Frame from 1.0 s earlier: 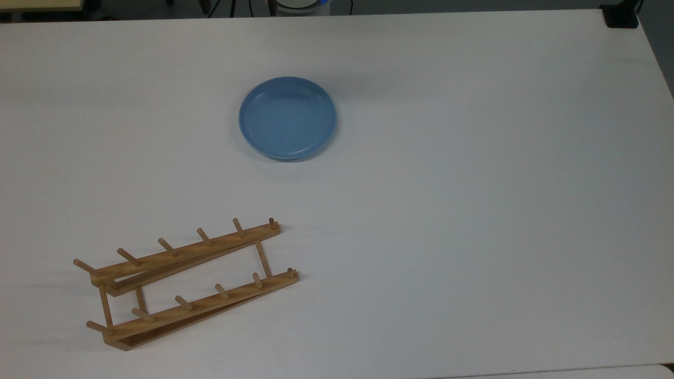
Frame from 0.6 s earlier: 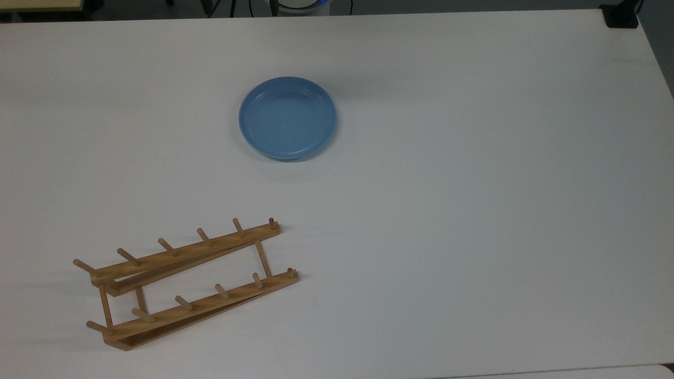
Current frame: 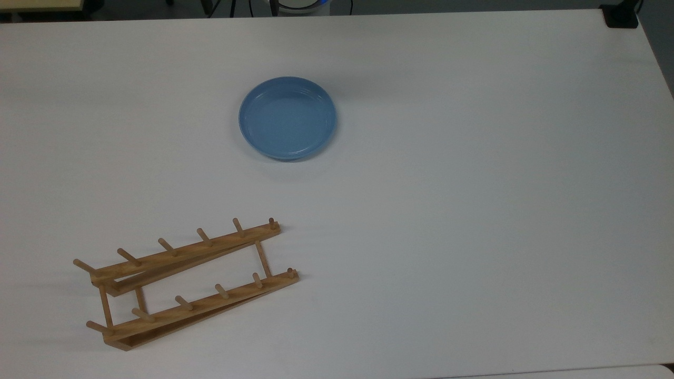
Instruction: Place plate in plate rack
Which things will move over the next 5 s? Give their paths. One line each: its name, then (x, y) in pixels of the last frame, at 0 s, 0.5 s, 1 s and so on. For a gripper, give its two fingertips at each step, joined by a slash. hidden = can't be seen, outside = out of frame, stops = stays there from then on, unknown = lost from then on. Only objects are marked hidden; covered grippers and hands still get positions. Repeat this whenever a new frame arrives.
blue plate: (288, 118) (288, 118) (288, 118) (288, 118) (288, 118) (288, 118) (286, 119) (287, 140) (249, 150) (180, 163) (99, 177)
gripper: (213, 15)/(273, 16) (211, 15)/(272, 15) (197, 15)/(257, 7) (195, 40)/(250, 32) (207, 103)/(255, 96) (222, 137)/(259, 131) (234, 147)/(259, 143) (244, 150)/(249, 150) (200, 145)/(203, 145) (107, 139)/(111, 140) (23, 135)/(27, 137)

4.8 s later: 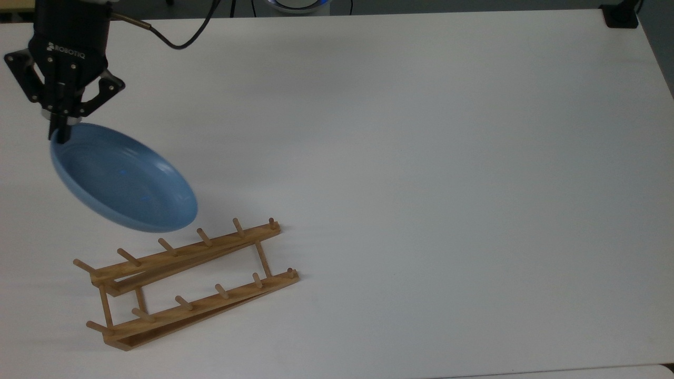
blue plate: (124, 177) (62, 177) (12, 190) (35, 239) (54, 265) (66, 274) (82, 281) stops
gripper: (56, 139)/(60, 140) outside outside outside (11, 205)/(13, 207) (20, 215)/(23, 218) (22, 213)/(42, 231) outside/(30, 207) (104, 114)/(125, 159) (234, 37)/(263, 79) (237, 8)/(293, 24)

